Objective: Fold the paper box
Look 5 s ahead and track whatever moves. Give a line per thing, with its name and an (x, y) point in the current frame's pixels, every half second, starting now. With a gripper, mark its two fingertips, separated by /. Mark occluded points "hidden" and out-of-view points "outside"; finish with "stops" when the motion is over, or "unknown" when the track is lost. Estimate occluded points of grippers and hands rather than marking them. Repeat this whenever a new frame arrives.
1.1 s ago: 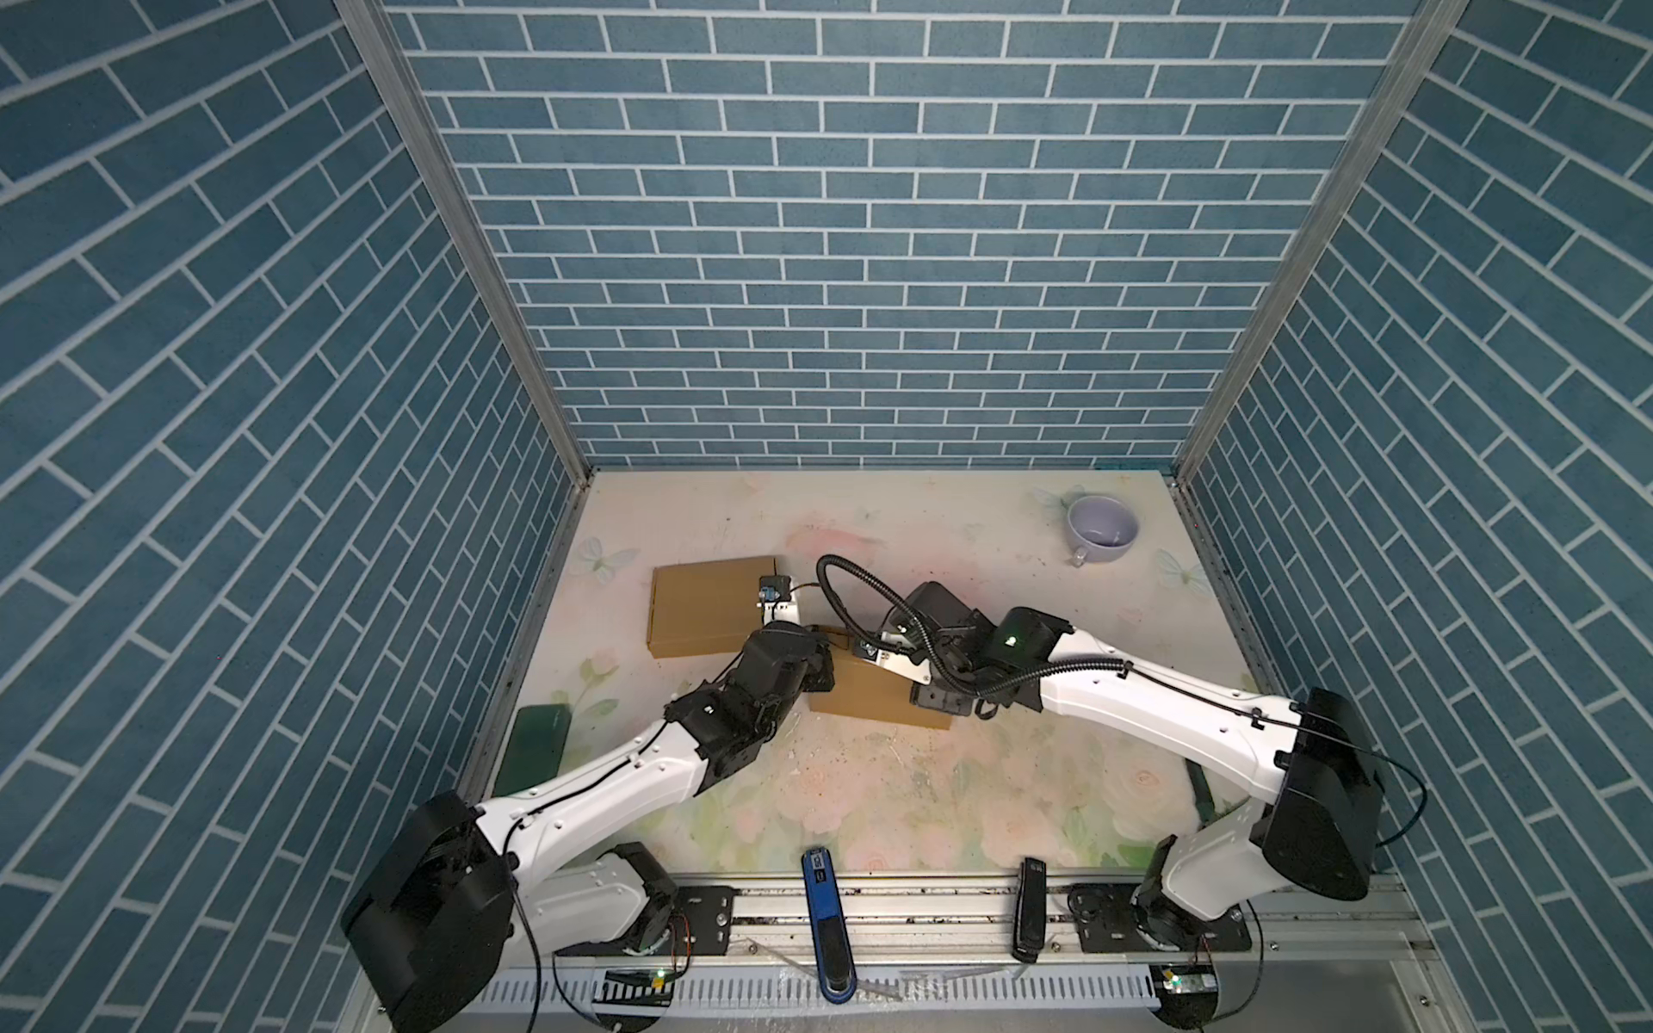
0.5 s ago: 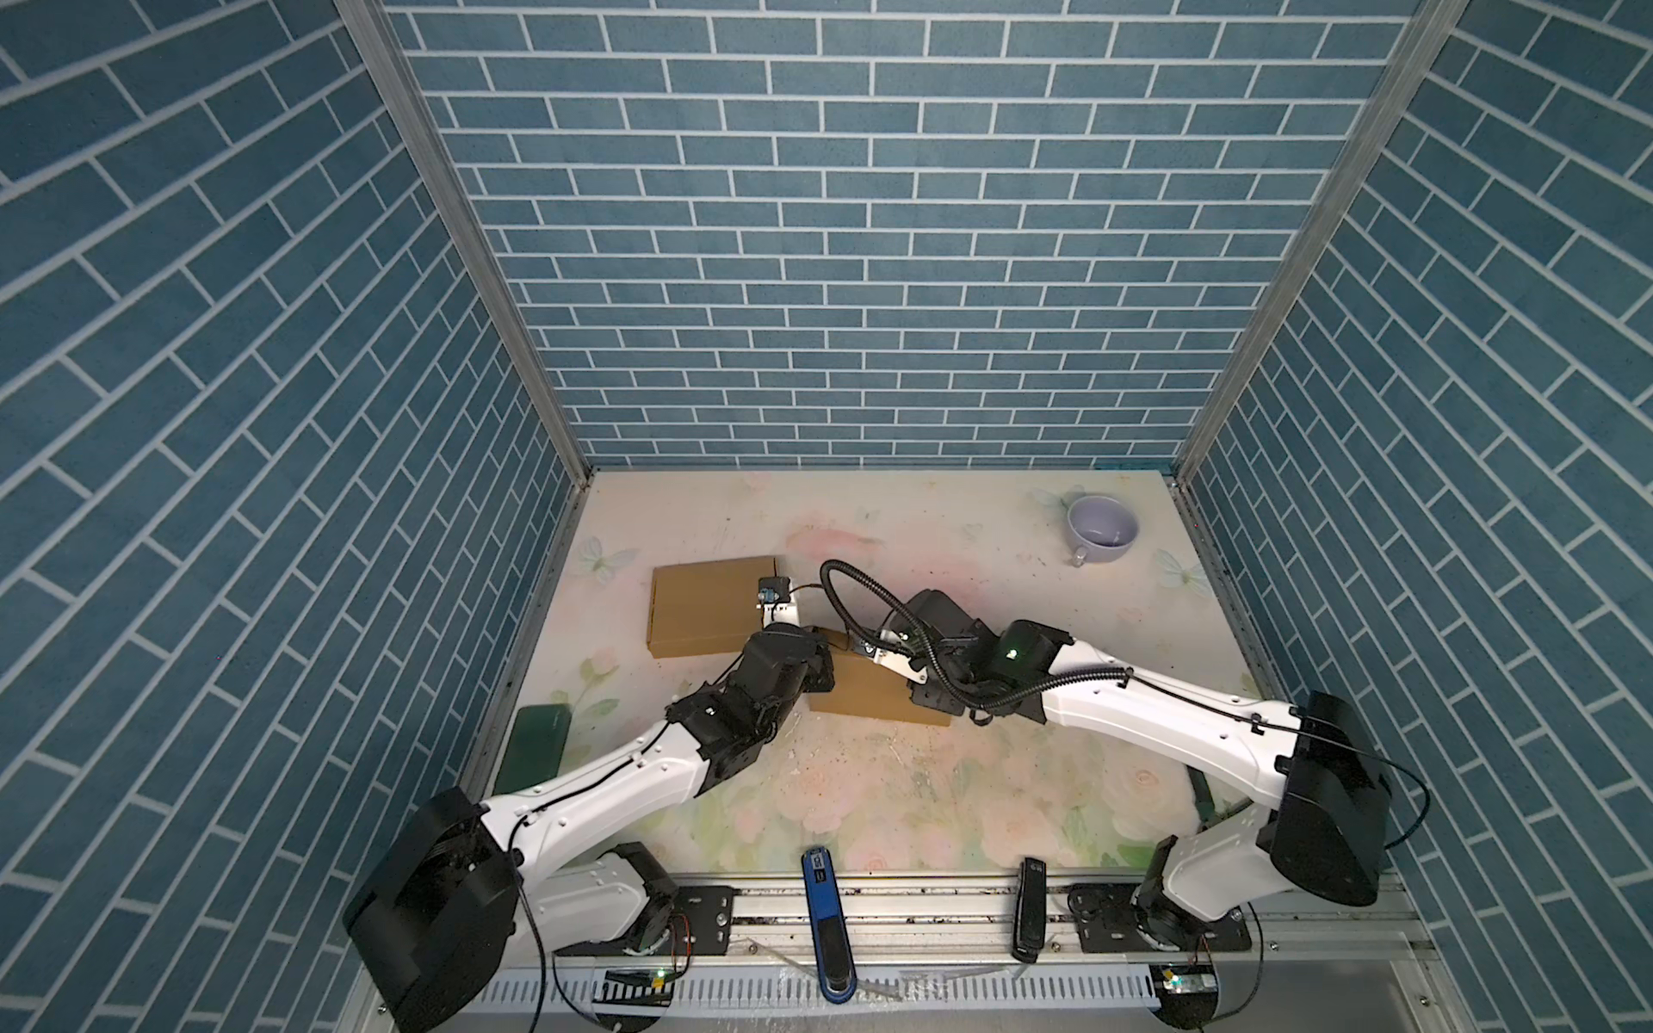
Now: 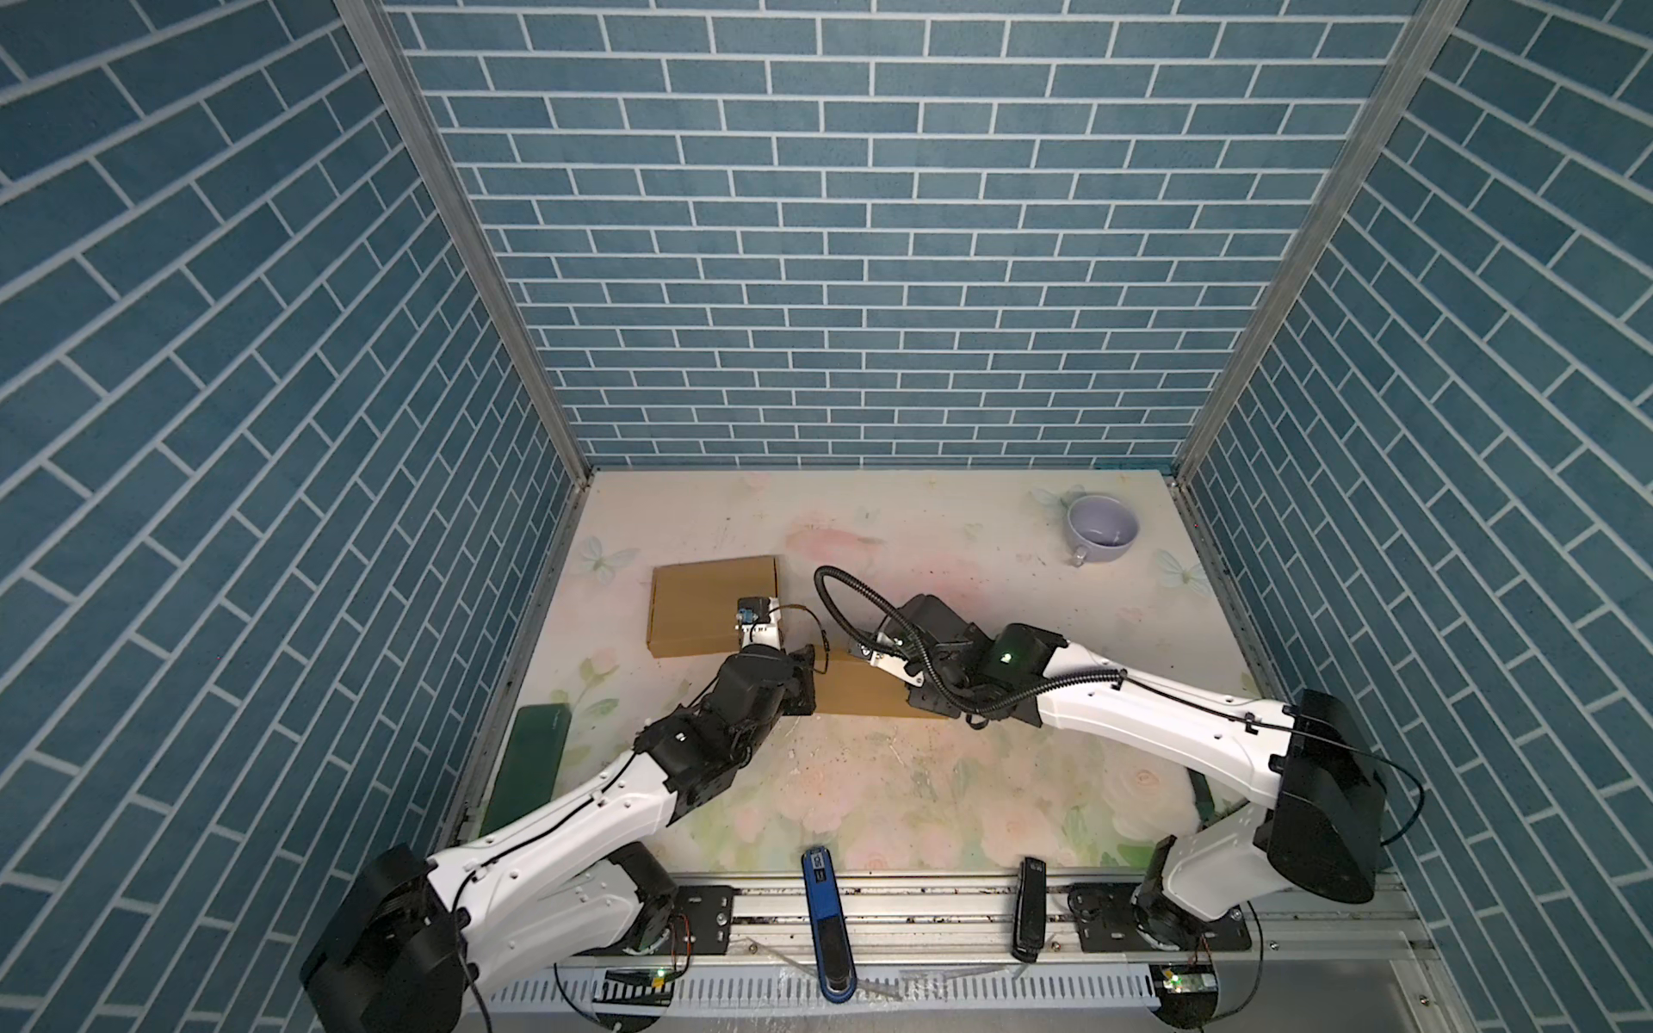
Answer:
robot's left gripper: (788, 656)/(813, 655) (754, 666)/(798, 663) (777, 621)/(813, 609) (792, 633)/(818, 626) (793, 632)/(817, 627) (798, 628)/(823, 622) (798, 627)/(824, 621) (801, 627)/(826, 621) (796, 675)/(821, 669) (788, 765)/(815, 759) (740, 663)/(802, 655)
robot's right gripper: (919, 668)/(925, 649) (905, 660)/(911, 645) (901, 663)/(907, 649) (898, 665)/(903, 653) (899, 677)/(924, 639) (935, 639)/(969, 641) (935, 647)/(960, 659) (939, 650)/(944, 653) (940, 679)/(947, 681) (957, 734)/(970, 736) (1004, 641)/(1069, 646)

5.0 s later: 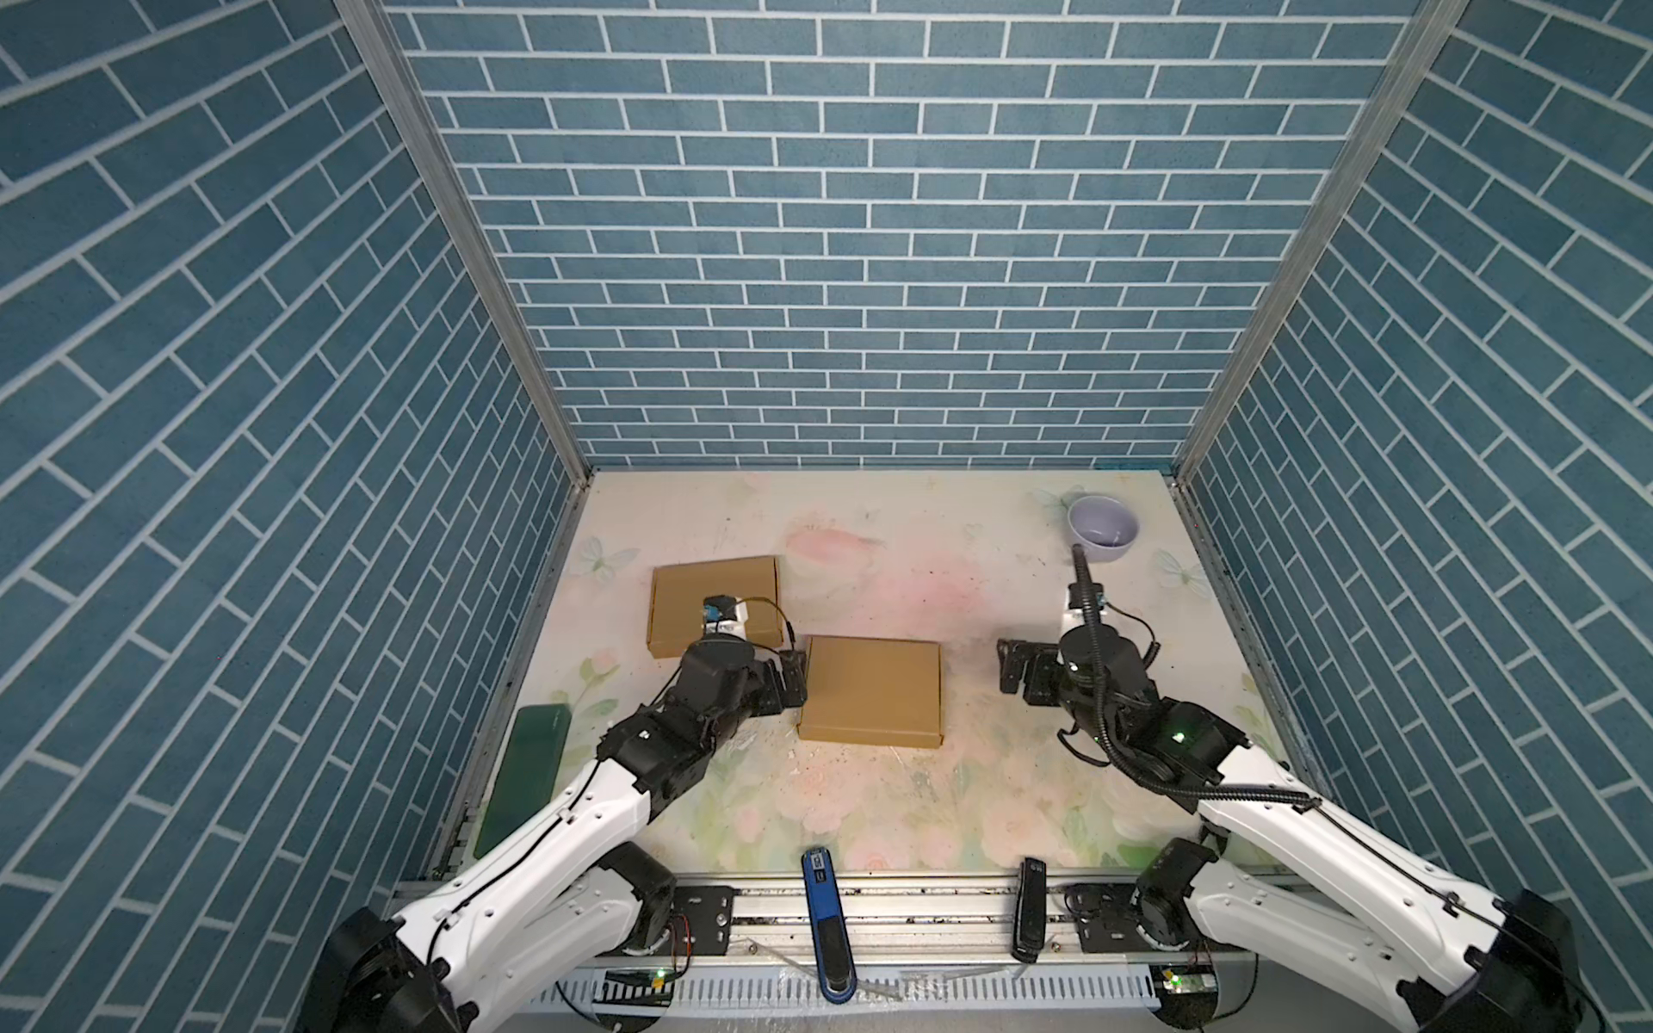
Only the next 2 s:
robot's left gripper: (740, 663)/(802, 655) (632, 628)/(700, 620) (633, 624)/(698, 619) (633, 623)/(696, 618) (652, 602)/(713, 604)
robot's right gripper: (1004, 641)/(1069, 646) (1102, 618)/(1173, 634) (1108, 628)/(1177, 640) (1107, 619)/(1174, 629) (1102, 610)/(1166, 618)

